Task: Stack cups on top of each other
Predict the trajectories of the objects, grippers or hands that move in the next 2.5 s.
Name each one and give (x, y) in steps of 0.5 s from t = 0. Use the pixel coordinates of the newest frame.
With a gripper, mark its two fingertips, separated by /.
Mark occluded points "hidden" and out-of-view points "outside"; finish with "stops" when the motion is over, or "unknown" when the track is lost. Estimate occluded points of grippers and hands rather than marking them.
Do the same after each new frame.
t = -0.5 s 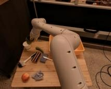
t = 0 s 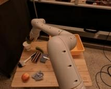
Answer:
dark green cup: (29, 40) (29, 40) (28, 41) (28, 41) (28, 43) (28, 44)
robot's right gripper: (32, 41)/(32, 41) (31, 41)/(32, 41) (30, 41)/(31, 41) (29, 42)/(31, 42) (25, 41)/(34, 43) (24, 41)/(35, 43)

